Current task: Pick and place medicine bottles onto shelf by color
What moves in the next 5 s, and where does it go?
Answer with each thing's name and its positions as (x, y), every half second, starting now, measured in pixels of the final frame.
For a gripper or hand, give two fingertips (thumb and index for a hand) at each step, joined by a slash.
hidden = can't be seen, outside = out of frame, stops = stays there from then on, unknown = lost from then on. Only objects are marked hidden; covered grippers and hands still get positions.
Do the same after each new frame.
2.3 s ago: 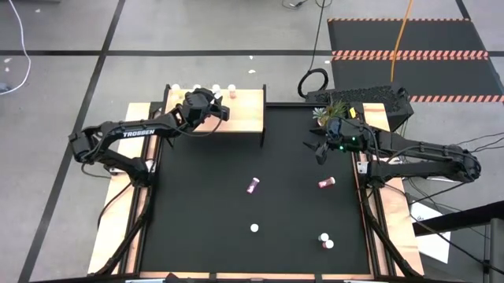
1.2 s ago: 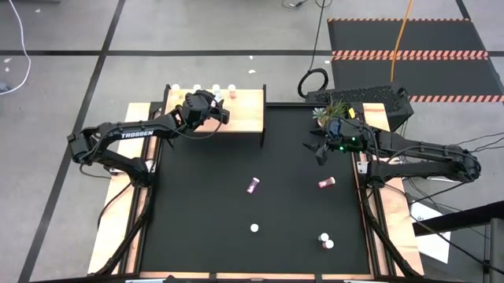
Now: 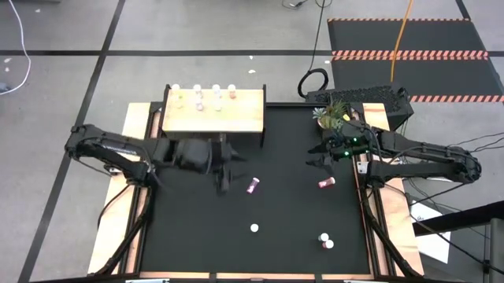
red medicine bottle: (327, 182) (327, 182) (327, 182) (326, 182) (325, 183) (328, 186) (324, 183) (305, 169) (285, 154) (276, 149) (276, 144)
left gripper: (247, 160)/(247, 175) (253, 174)/(251, 188) (259, 179)/(257, 191) (263, 165)/(267, 176) (267, 152)/(272, 163) (270, 154)/(272, 165) (272, 152)/(273, 164) (273, 148)/(275, 162) (275, 144)/(277, 159) (274, 140)/(277, 155) (273, 135)/(277, 149)
right gripper: (307, 152)/(306, 163) (317, 165)/(315, 177) (328, 175)/(324, 186) (327, 177)/(328, 187) (324, 178)/(331, 184) (324, 181)/(333, 182) (320, 180)/(328, 181) (304, 165)/(308, 169) (287, 149)/(287, 157) (278, 144)/(277, 153) (278, 139)/(278, 148)

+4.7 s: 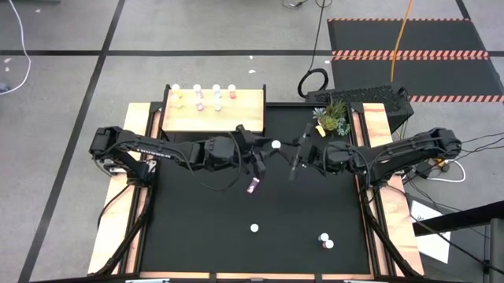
red medicine bottle: (276, 147) (276, 141) (278, 137) (278, 134) (277, 133) (277, 133) (276, 132) (270, 123) (256, 110) (242, 97) (234, 102)
left gripper: (273, 139)/(276, 153) (273, 132)/(278, 145) (274, 124)/(280, 138) (277, 126)/(281, 139) (277, 127)/(281, 138) (276, 128)/(280, 136) (276, 128)/(280, 135) (269, 116)/(276, 124) (257, 103)/(263, 110) (244, 90)/(250, 95) (232, 99)/(239, 103)
right gripper: (278, 142)/(277, 151) (279, 138)/(278, 145) (280, 133)/(278, 141) (280, 130)/(279, 138) (280, 130)/(279, 137) (280, 129)/(278, 137) (281, 126)/(276, 136) (281, 125)/(276, 134) (293, 122)/(288, 130) (306, 119)/(300, 127) (306, 119)/(300, 127)

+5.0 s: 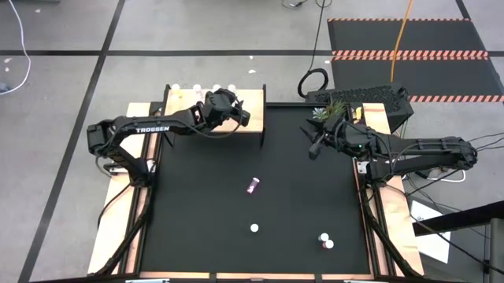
left gripper: (232, 99)/(239, 103) (231, 100)/(238, 104) (230, 101)/(237, 105) (230, 101)/(237, 105) (229, 100)/(239, 104) (226, 96)/(240, 102) (225, 91)/(239, 100) (234, 141)/(239, 152) (245, 183)/(243, 197) (255, 203)/(248, 218) (265, 209)/(257, 226)
right gripper: (306, 119)/(300, 127) (305, 117)/(300, 125) (304, 116)/(299, 124) (304, 116)/(299, 123) (304, 116)/(299, 123) (304, 116)/(299, 123) (304, 116)/(299, 123) (306, 122)/(301, 130) (308, 130)/(304, 137) (310, 148)/(307, 155) (314, 154)/(312, 161)
hand on the right: outside outside outside outside outside outside outside outside (113, 20)/(118, 24) (55, 29)/(64, 31) outside

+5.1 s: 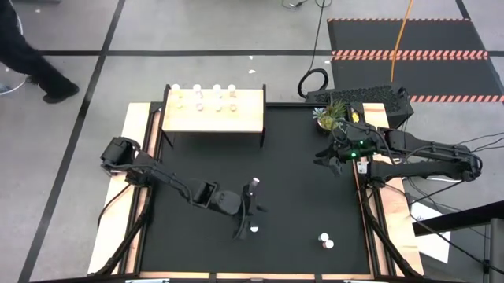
yellow medicine bottle: (254, 228) (254, 228) (254, 228) (256, 225) (253, 210) (240, 178) hidden hidden (175, 113) stops
left gripper: (267, 211)/(258, 227) (258, 219)/(250, 233) (257, 222)/(252, 233) (258, 221)/(253, 230) (255, 207)/(251, 215) (217, 157)/(218, 164) (176, 125)/(183, 129) (170, 115)/(177, 119) (170, 111)/(177, 115) (171, 112)/(179, 116) (166, 109)/(180, 116)
right gripper: (315, 155)/(313, 162) (315, 157)/(313, 165) (315, 157)/(313, 165) (315, 157)/(313, 165) (314, 156)/(312, 164) (309, 152)/(307, 159) (304, 146)/(302, 153) (302, 138)/(299, 145) stops

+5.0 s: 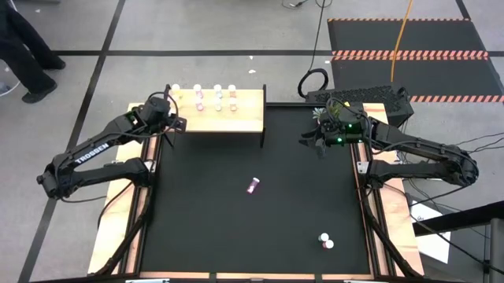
left gripper: (166, 109)/(180, 116) (168, 99)/(181, 108) (206, 138)/(210, 147) (245, 176)/(239, 186) (248, 180)/(256, 186) (249, 183)/(261, 186) (249, 183)/(258, 185) (247, 183)/(256, 183) (243, 183)/(252, 181) (239, 183)/(249, 178) (237, 189)/(247, 182)
right gripper: (301, 135)/(298, 141) (301, 135)/(298, 141) (302, 138)/(299, 143) (304, 140)/(301, 145) (309, 145)/(306, 151) (311, 146)/(307, 152) stops
hand on the right: outside outside outside outside outside outside outside outside outside (1, 19)/(1, 27) (5, 42)/(7, 48)

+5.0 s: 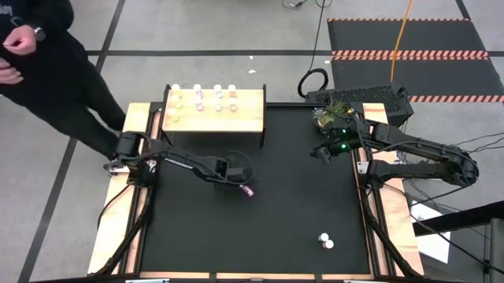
purple medicine bottle: (247, 189) (243, 188) (242, 187) (241, 187) (238, 182) (223, 161) hidden hidden hidden hidden hidden
left gripper: (237, 189)/(247, 182) (236, 187)/(245, 182) (235, 185)/(244, 182) (235, 185)/(244, 182) (232, 180)/(241, 177) (215, 152)/(222, 150) (198, 123)/(206, 126) (192, 119)/(199, 122) stops
right gripper: (313, 149)/(310, 154) (315, 150)/(312, 156) (316, 151)/(313, 156) (317, 151)/(313, 156) (317, 151)/(313, 156) (311, 146)/(308, 153) (302, 133)/(299, 142) (302, 127)/(300, 137) stops
hand on the left: (9, 64)/(17, 70) (12, 58)/(19, 64) (31, 41)/(35, 46) (32, 23)/(35, 28) (46, 19)/(50, 25) (45, 14)/(49, 21) (21, 10)/(24, 16) outside outside outside outside
hand on the right: (5, 42)/(7, 48) (13, 44)/(16, 48) (40, 38)/(43, 42) (40, 21)/(43, 28) (54, 14)/(58, 20) (55, 9)/(59, 14) (31, 1)/(35, 6) outside outside outside outside

